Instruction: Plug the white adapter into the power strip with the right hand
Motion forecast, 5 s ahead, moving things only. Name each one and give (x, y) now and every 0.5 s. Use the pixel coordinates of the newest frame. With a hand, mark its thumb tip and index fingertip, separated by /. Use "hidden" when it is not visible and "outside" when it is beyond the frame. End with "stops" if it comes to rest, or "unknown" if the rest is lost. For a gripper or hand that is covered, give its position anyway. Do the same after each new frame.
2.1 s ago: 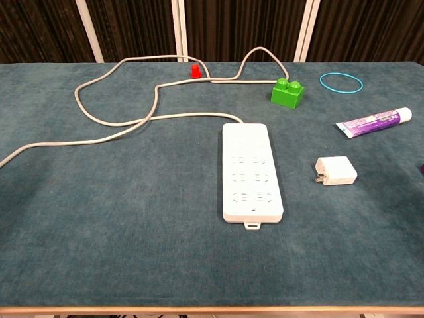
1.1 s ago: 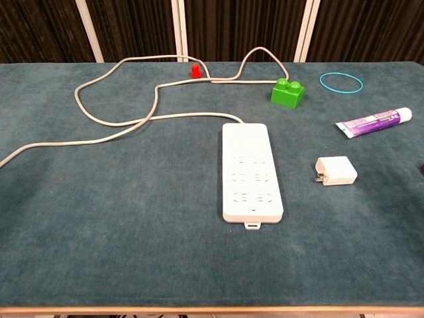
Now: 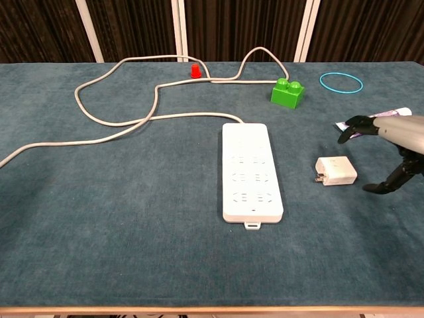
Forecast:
white adapter: (337, 171) (337, 171) (336, 168) (335, 162) (333, 158) (332, 156) stops
right robot hand: (364, 188)/(340, 142) (358, 202)/(333, 160) (356, 199)/(333, 156) (351, 195)/(330, 153) (343, 193)/(324, 150) (331, 178)/(312, 143) (334, 162)/(313, 125) (367, 160)/(342, 123) (391, 176)/(365, 138) (387, 184)/(360, 147) (379, 189)/(353, 151)

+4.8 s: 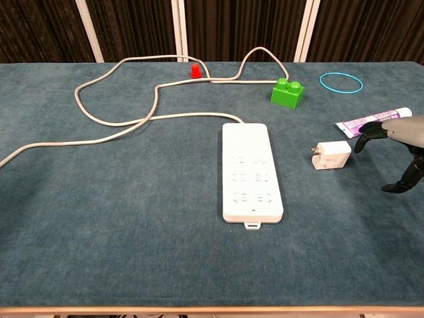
white adapter: (332, 155) (331, 154) (321, 152) (314, 154) stops
right robot hand: (383, 189)/(356, 151) (373, 189)/(347, 150) (362, 183)/(337, 144) (359, 183)/(332, 143) (355, 169)/(329, 129) (356, 153)/(327, 97) (349, 157)/(317, 101) (331, 162)/(305, 122) (318, 164)/(296, 136) (314, 164)/(297, 142) (313, 162)/(301, 142)

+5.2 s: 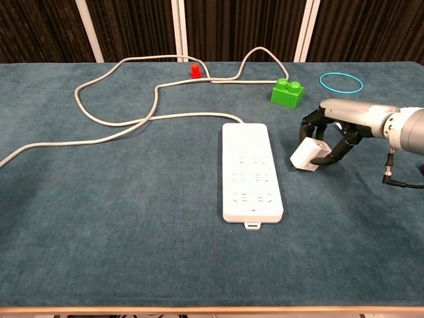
white adapter: (311, 154) (310, 153) (310, 152) (309, 152) (306, 146) (300, 135) (287, 127) (273, 118) (280, 117) (282, 115) (270, 118)
right robot hand: (312, 161)/(301, 142) (311, 159)/(301, 140) (310, 158)/(301, 139) (309, 159)/(299, 139) (306, 152)/(297, 132) (301, 142)/(291, 121) (288, 133)/(277, 112) (273, 125)/(263, 103) (279, 123)/(270, 102) (279, 121)/(271, 100) (267, 123)/(261, 103)

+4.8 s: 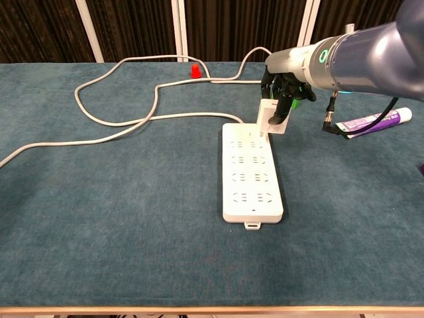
white adapter: (274, 117) (265, 121) (264, 124) (266, 126) (266, 129) (265, 130) (264, 131) (264, 133) (261, 133) stops
right robot hand: (270, 122)/(264, 101) (262, 126)/(256, 105) (261, 130)/(255, 109) (262, 132)/(256, 111) (263, 134)/(256, 113) (262, 135)/(255, 114) (261, 137)/(254, 115) (260, 138)/(253, 117) (258, 139)/(250, 117) (257, 140)/(248, 118) (257, 142)/(247, 120)

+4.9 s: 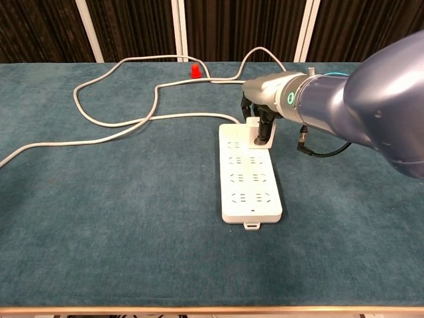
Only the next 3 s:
right robot hand: (257, 141)/(248, 119) (255, 145)/(245, 123) (253, 146)/(243, 125) (255, 147)/(241, 126) (265, 133)/(245, 94) (324, 106)/(297, 47) outside

